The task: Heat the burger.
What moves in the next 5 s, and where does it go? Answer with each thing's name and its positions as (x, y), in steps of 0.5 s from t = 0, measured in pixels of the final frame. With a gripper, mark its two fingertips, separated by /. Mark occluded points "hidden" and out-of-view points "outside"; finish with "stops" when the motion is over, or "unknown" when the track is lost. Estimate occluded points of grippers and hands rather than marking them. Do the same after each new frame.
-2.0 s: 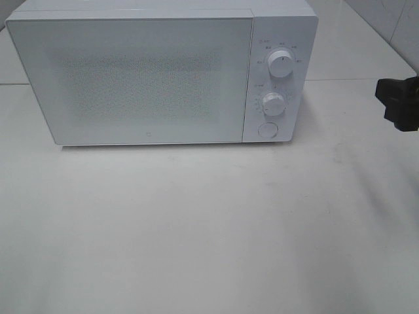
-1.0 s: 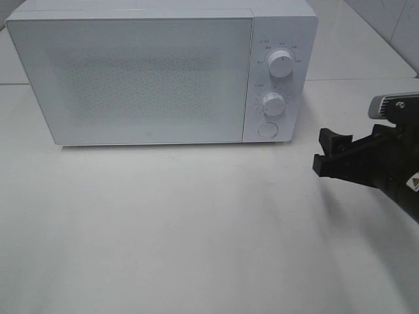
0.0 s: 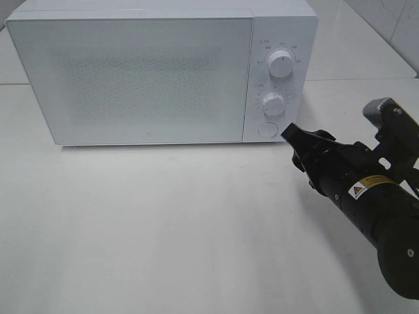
white microwave door: (136, 80) (136, 80) (136, 80) (136, 80) (136, 80) (128, 96) (120, 112) (110, 123) (100, 132) (94, 137) (94, 137)
right gripper: (288, 132)/(297, 156) (299, 141)/(301, 149) (281, 145)/(284, 150) (272, 137)/(275, 142) (266, 128)/(268, 132) (265, 128)/(268, 132) (264, 127)/(267, 131) (265, 120)/(267, 135) (267, 108)/(269, 141) (262, 111)/(274, 151) (268, 141)/(307, 167)

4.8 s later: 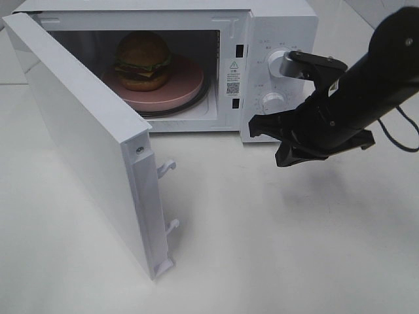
right gripper: (253, 126)/(280, 160) (291, 164)/(347, 179) (282, 156)/(305, 141) (257, 151)/(283, 136) (240, 134)/(263, 121) (221, 128)/(242, 113) (202, 125)/(221, 108) (186, 122)/(203, 103) (178, 122)/(190, 98) (169, 119)/(178, 94) (160, 114)/(166, 92)

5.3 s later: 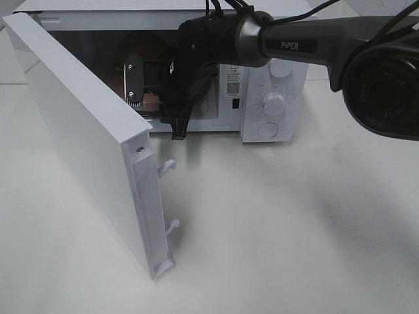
burger: (142, 61) (152, 59) (153, 64) (148, 67) (144, 73) (147, 83) (169, 90) (196, 96) (230, 100) (283, 100) (351, 94)
pink plate: (152, 82) (162, 81) (164, 86) (160, 90) (158, 96) (161, 105) (184, 115) (211, 124) (244, 133) (299, 137) (365, 137)
right gripper: (160, 111)/(164, 93) (165, 108)/(168, 97) (170, 114)/(172, 104) (175, 116)/(178, 106) (182, 120)/(186, 110) (195, 127)/(199, 117) (220, 146)/(224, 135) (247, 168)/(251, 155) (279, 190)/(278, 175) (329, 200)/(325, 184) (387, 201)/(386, 183)

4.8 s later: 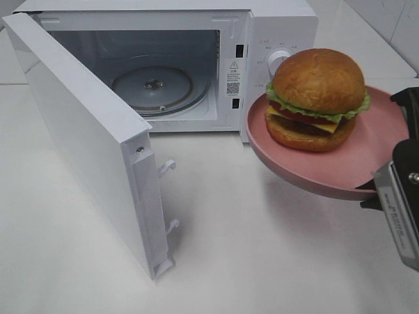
burger: (317, 100) (392, 95) hidden hidden hidden hidden hidden hidden hidden hidden hidden
pink plate: (334, 140) (398, 135) hidden hidden hidden hidden hidden hidden hidden (418, 239) (418, 239)
right gripper: (361, 204)/(357, 188) outside outside outside outside (409, 252)/(418, 235) (408, 255)/(418, 237) (407, 260)/(418, 241) (405, 257)/(418, 241) (403, 249)/(418, 239) outside

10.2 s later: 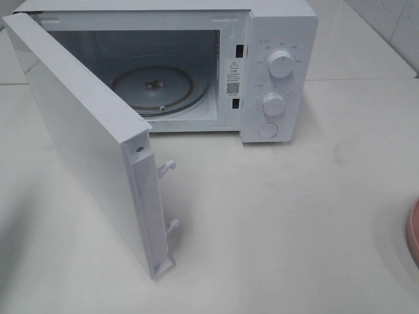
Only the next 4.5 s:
white microwave door: (94, 137) (94, 137) (103, 130) (122, 114) (134, 96) (136, 82) stops
left gripper: outside outside outside (111, 103)/(123, 147) (146, 84)/(168, 113) (170, 63)/(198, 86) (198, 69)/(227, 90) (206, 73)/(234, 99) (144, 142)/(191, 158) (72, 198)/(135, 208)

